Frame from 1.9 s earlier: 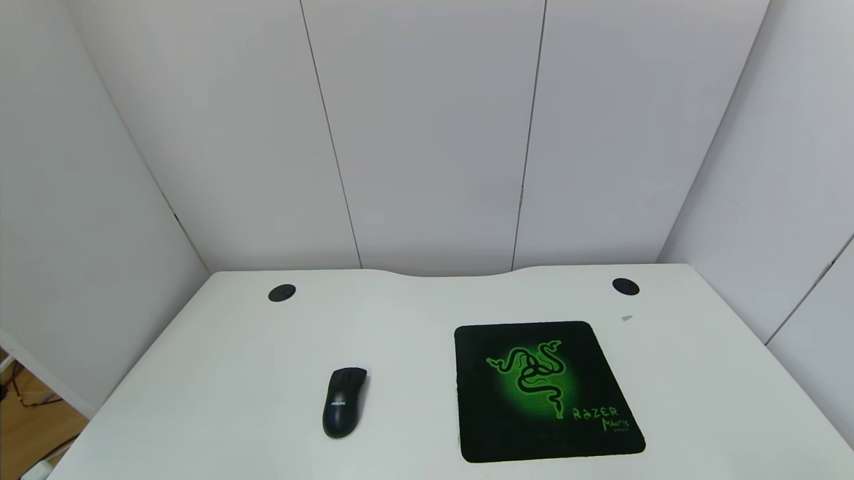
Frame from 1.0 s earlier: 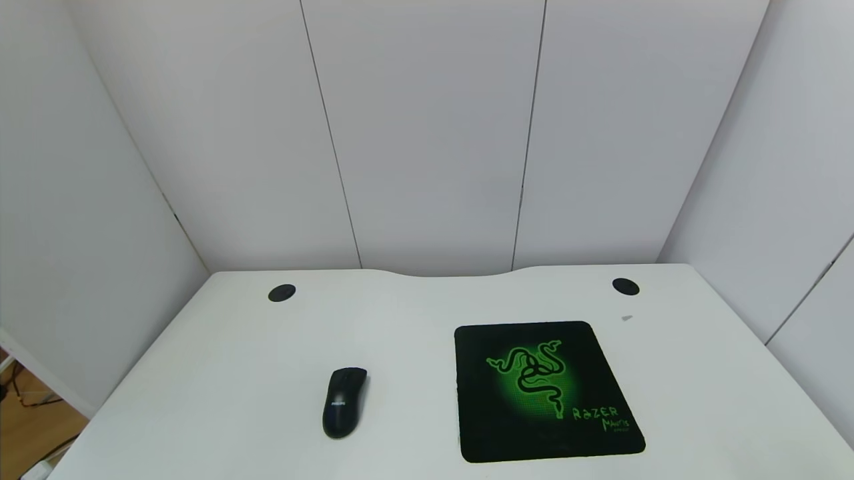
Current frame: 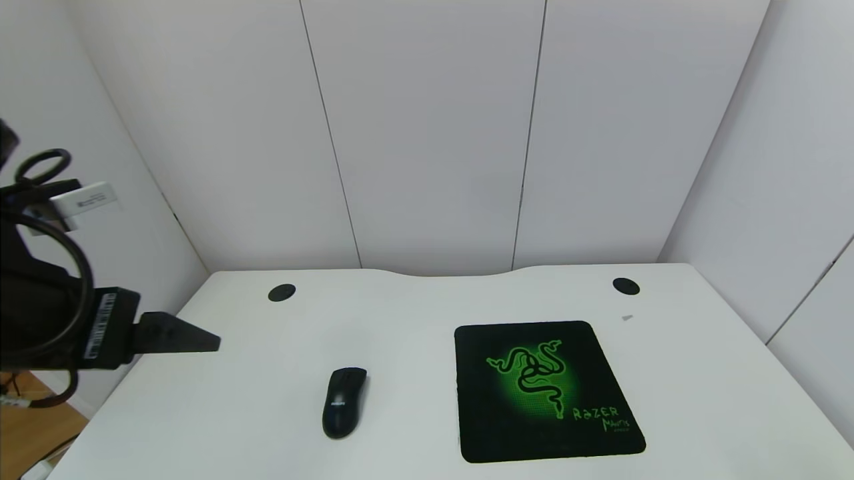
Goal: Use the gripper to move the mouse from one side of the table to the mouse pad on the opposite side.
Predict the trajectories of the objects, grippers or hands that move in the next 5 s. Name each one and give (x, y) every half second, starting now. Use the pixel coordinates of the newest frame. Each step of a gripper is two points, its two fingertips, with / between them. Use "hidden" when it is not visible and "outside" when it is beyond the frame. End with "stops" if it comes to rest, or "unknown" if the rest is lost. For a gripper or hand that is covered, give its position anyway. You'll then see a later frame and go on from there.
black computer mouse: (344, 403) (344, 403) (344, 403) (344, 403) (344, 403) (344, 403) (342, 403) (339, 401) (337, 392) (346, 368) (366, 351)
robot's left gripper: (113, 337)/(208, 333) (213, 345)/(293, 342) (266, 360)/(334, 357) (291, 380)/(352, 376) (300, 391)/(361, 384) (303, 397)/(363, 391) (319, 399)/(351, 395) (320, 398)/(350, 394) (304, 390)/(337, 386) (302, 359)/(338, 352) (340, 344)/(377, 335)

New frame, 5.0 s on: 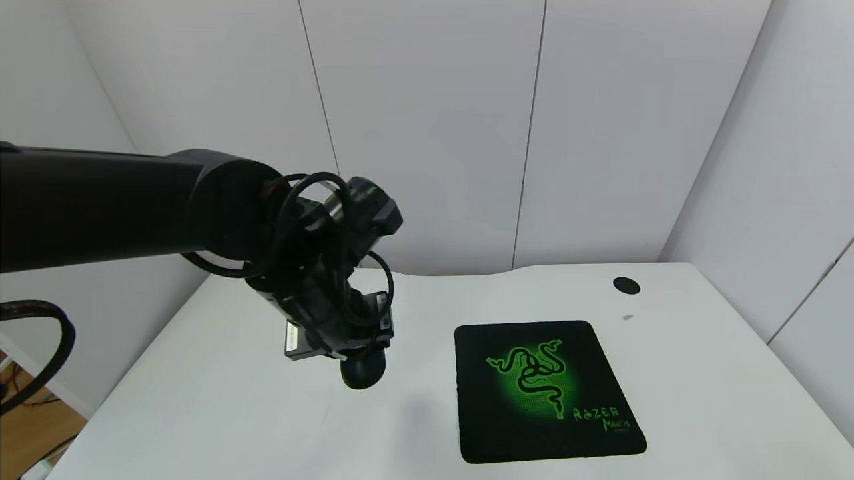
black computer mouse: (366, 351) (430, 353) (471, 365) (476, 379) (481, 392) (486, 404) stops
robot's left gripper: (340, 344)/(377, 335) (409, 344)/(446, 337) (451, 357)/(485, 349) (466, 381)/(498, 376) (470, 396)/(501, 393) (471, 399)/(501, 395) (469, 398)/(499, 394) (466, 394)/(498, 390) (458, 395)/(505, 389) (456, 393)/(509, 387) (449, 377)/(506, 369)

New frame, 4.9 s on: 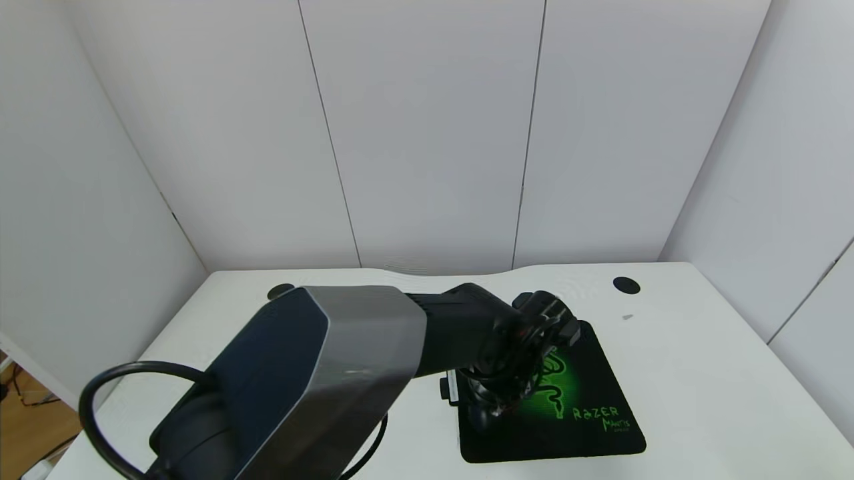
robot's left gripper: (452, 382)/(509, 375) (384, 308)/(443, 296) (255, 252)/(318, 233) (161, 231)/(233, 216) (32, 233)/(127, 219) outside/(34, 281) outside outside outside stops

